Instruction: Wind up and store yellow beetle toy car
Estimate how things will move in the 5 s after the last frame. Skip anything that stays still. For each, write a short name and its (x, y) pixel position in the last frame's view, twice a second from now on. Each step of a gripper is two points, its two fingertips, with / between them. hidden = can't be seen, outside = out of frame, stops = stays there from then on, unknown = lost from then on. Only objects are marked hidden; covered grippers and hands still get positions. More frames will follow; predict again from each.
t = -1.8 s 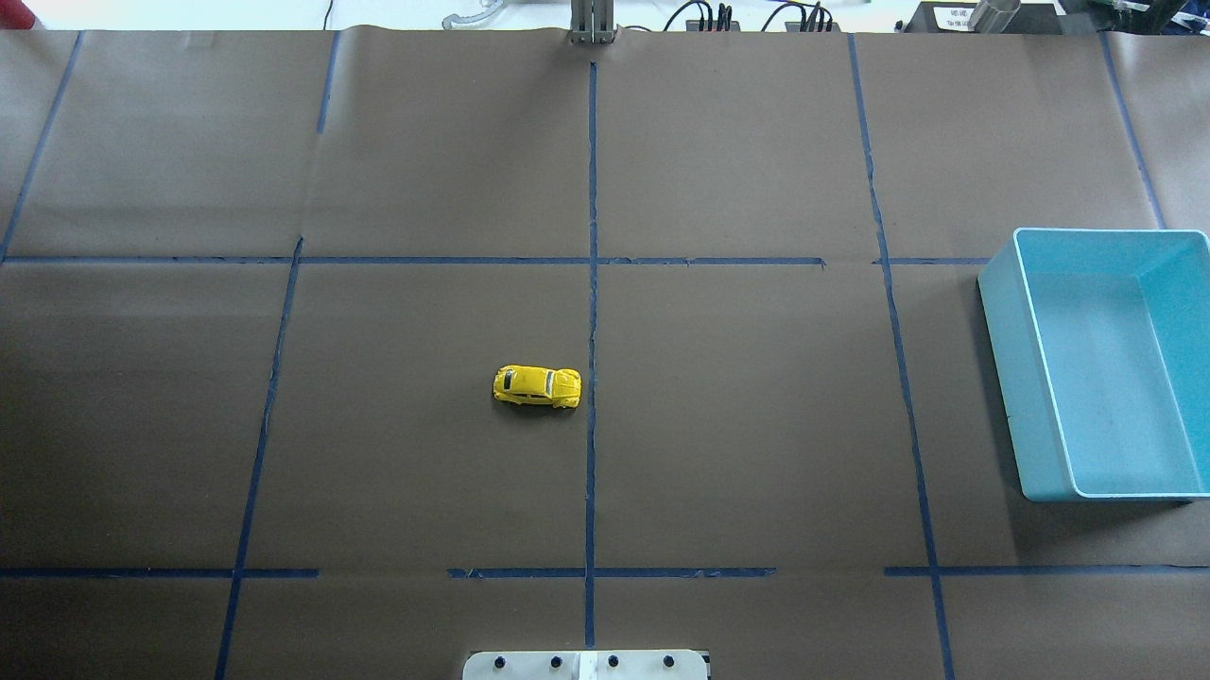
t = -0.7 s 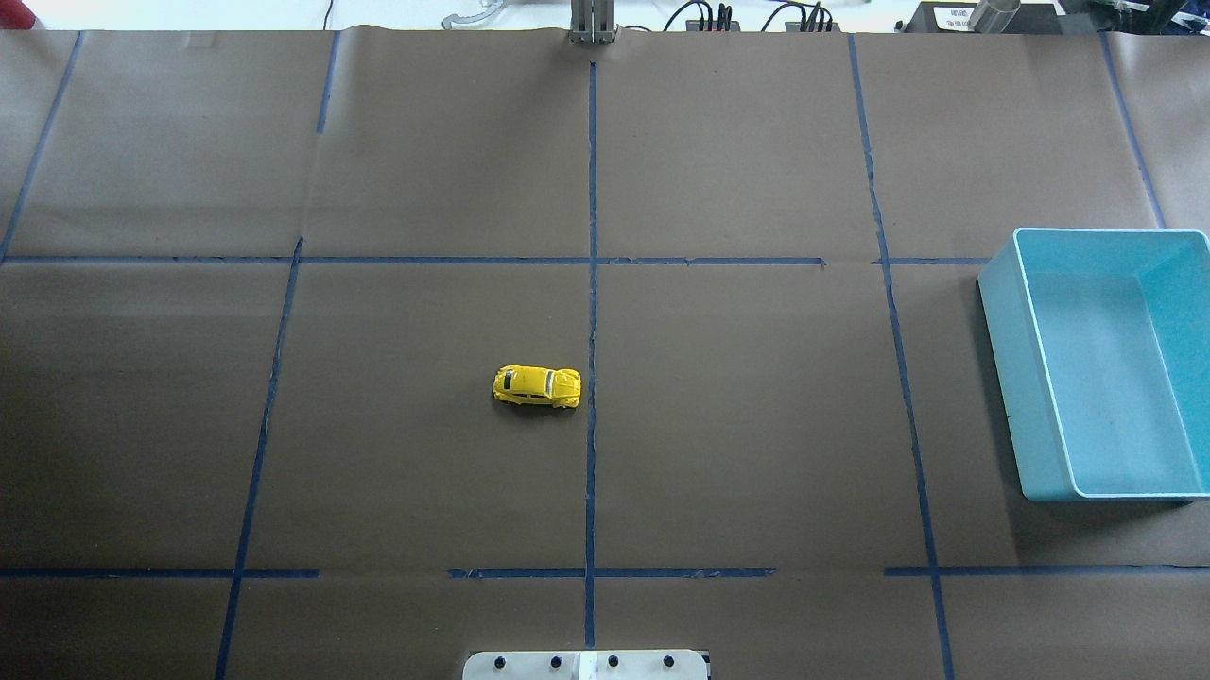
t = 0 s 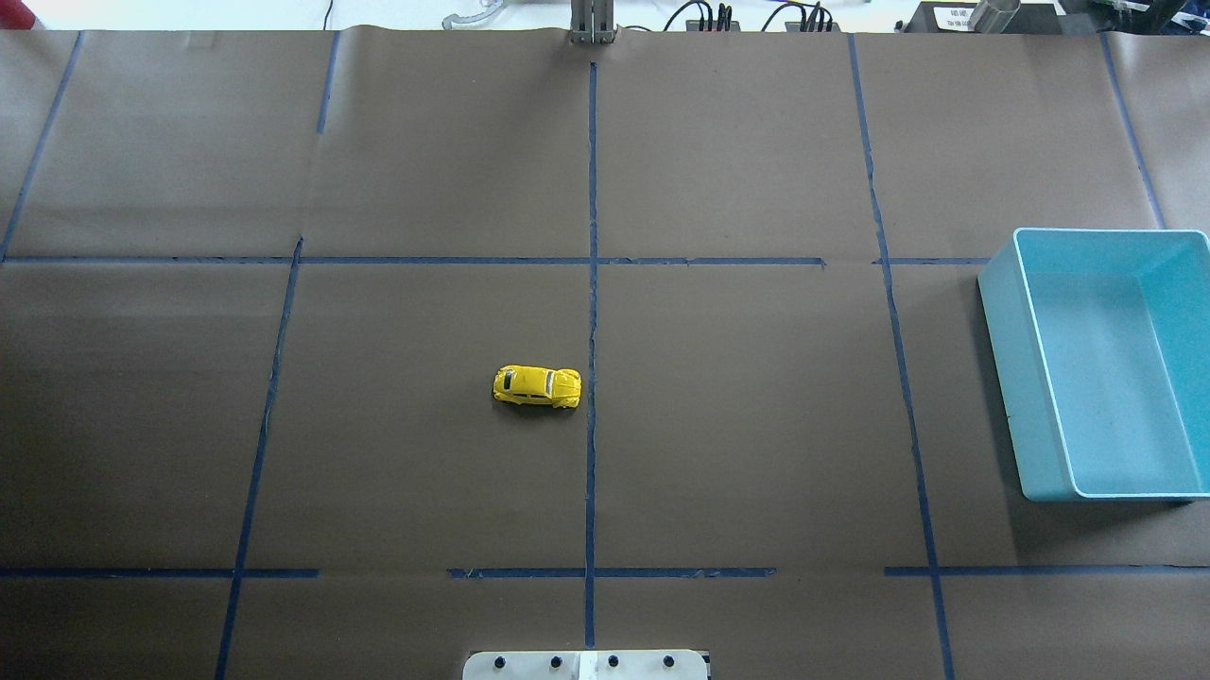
robot's left gripper: outside outside outside (27, 220)/(89, 286) (208, 285)/(244, 362) (355, 356)/(360, 436) (453, 358)/(448, 433) (507, 346)/(500, 417) (531, 335)/(524, 404) (546, 332)/(539, 399) (549, 346)/(542, 412)

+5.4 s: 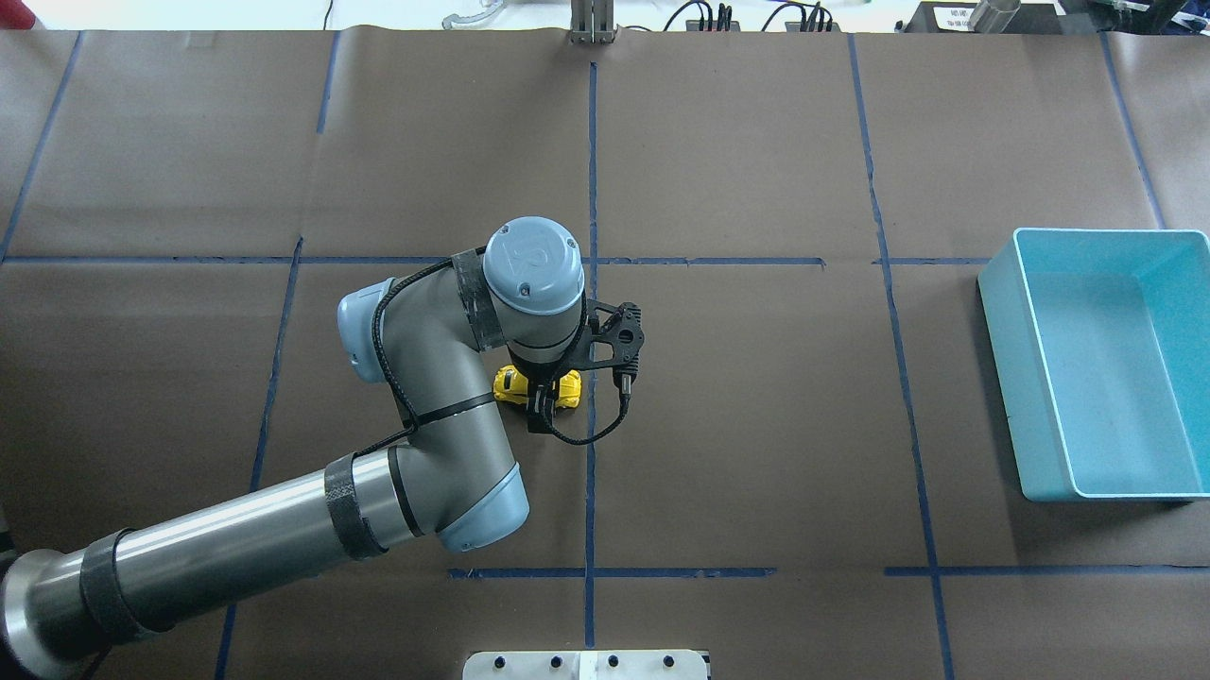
yellow beetle toy car: (537, 387) (537, 387) (537, 387) (539, 383) (542, 373) (547, 369) (550, 372) (535, 374) (513, 375) (448, 369) (441, 368)
robot's left gripper: (551, 350)/(544, 416) (555, 353)/(548, 418) (556, 362)/(550, 415) (557, 368)/(553, 404) (562, 355)/(558, 392) (569, 343)/(565, 380) (567, 352)/(565, 389) (560, 357)/(558, 393) (536, 358)/(533, 394) (470, 351)/(466, 387) (394, 339)/(386, 390)

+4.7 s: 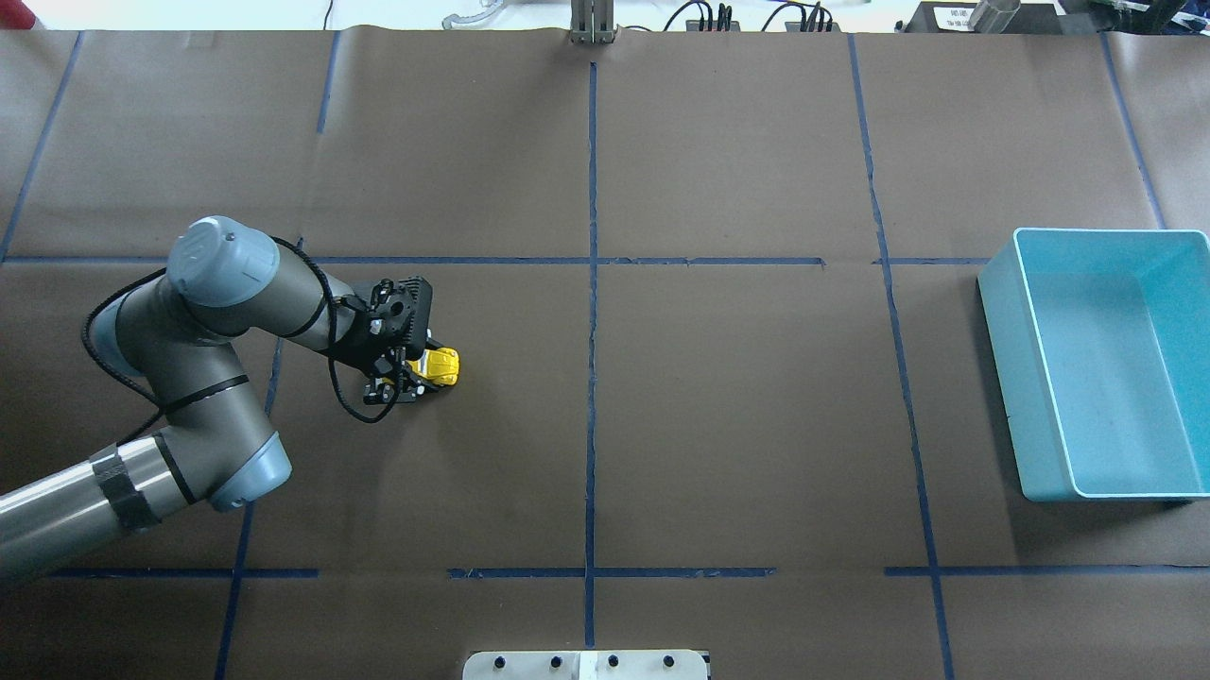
yellow beetle toy car: (416, 366) (457, 368) (762, 363) (927, 355) stops
robot's left gripper: (437, 353)/(432, 388) (374, 326)/(365, 389) (343, 304)/(335, 368) (285, 263)/(281, 322) (224, 244)/(227, 300) (110, 236)/(136, 282) outside outside outside outside outside
robot's right gripper: outside outside outside outside outside outside outside (1061, 302)/(1095, 249) (980, 357)/(984, 289) (957, 377)/(943, 312) (937, 385)/(922, 323)

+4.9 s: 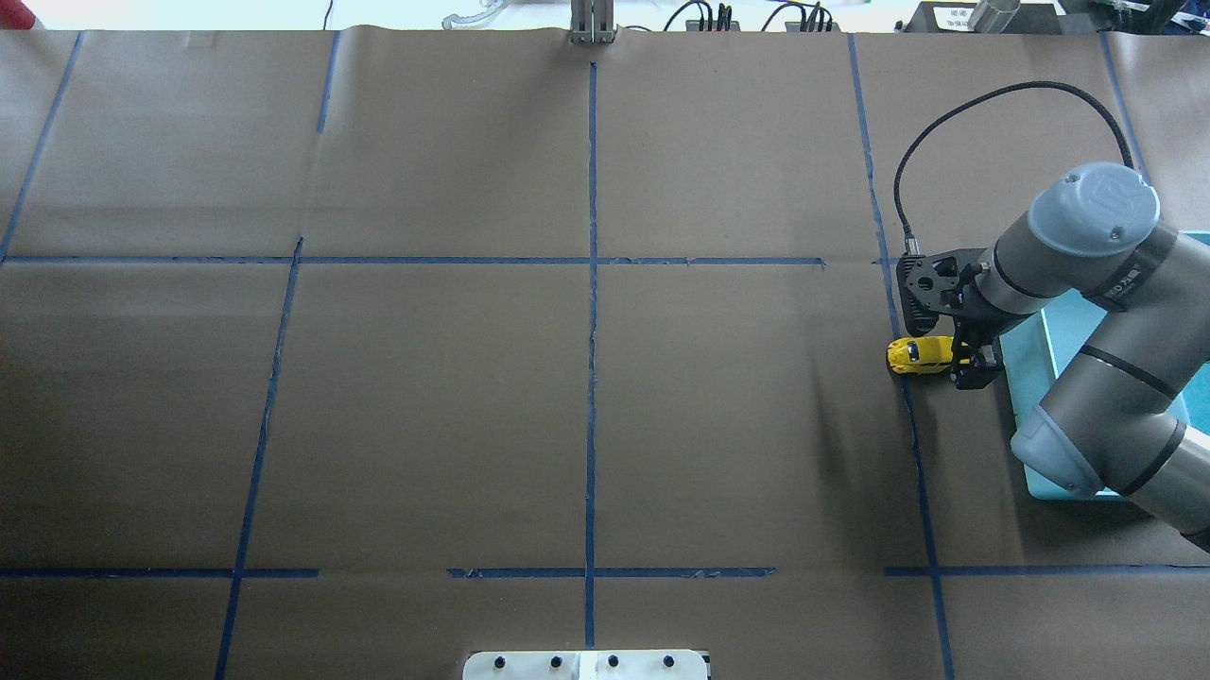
yellow beetle toy car: (932, 355) (932, 355) (928, 350) (941, 314) (1033, 329) (1126, 344) (1149, 359) (1135, 374) (1126, 382) stops
robot's right gripper: (942, 383)/(927, 320) (931, 389)/(915, 328) (924, 379)/(913, 339) (931, 343)/(923, 311) (1026, 331)/(1016, 295) (1161, 363)/(1146, 327) (1147, 376)/(1134, 343) (1130, 395)/(1117, 363) (1124, 400)/(1112, 369) (1123, 402)/(1108, 363) (1139, 403)/(1116, 336)

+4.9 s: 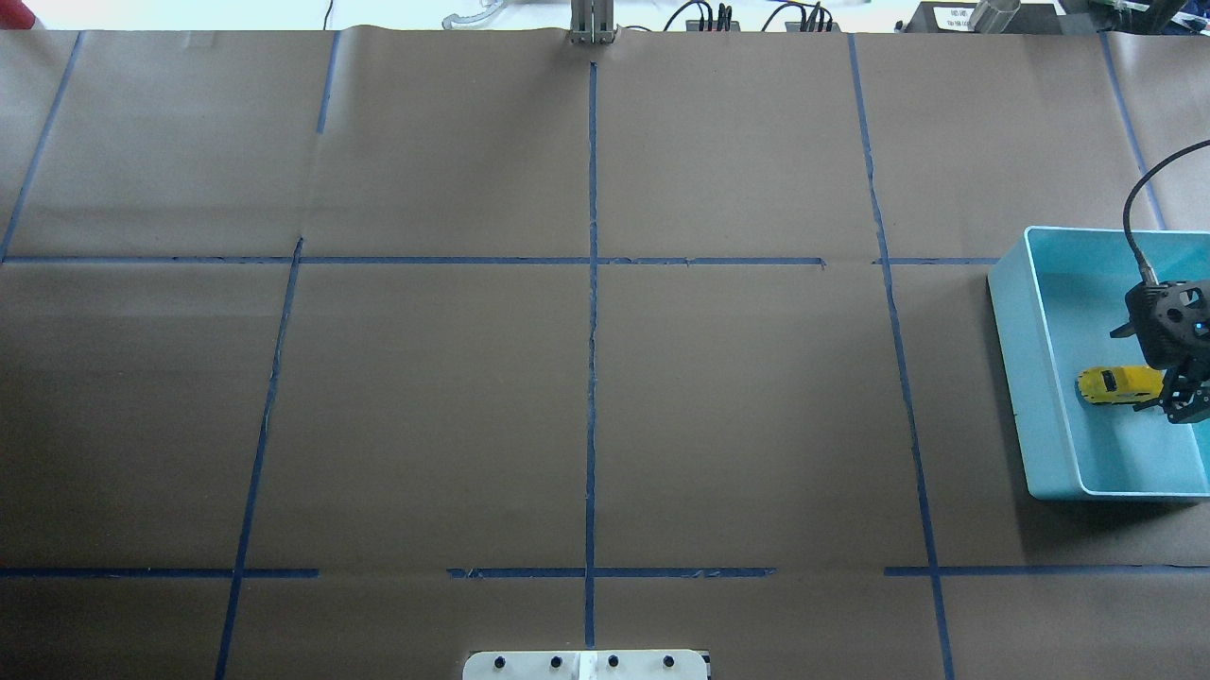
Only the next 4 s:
robot's right gripper: (1132, 411)/(1108, 345) (1195, 385)/(1181, 319) outside outside outside outside outside stops

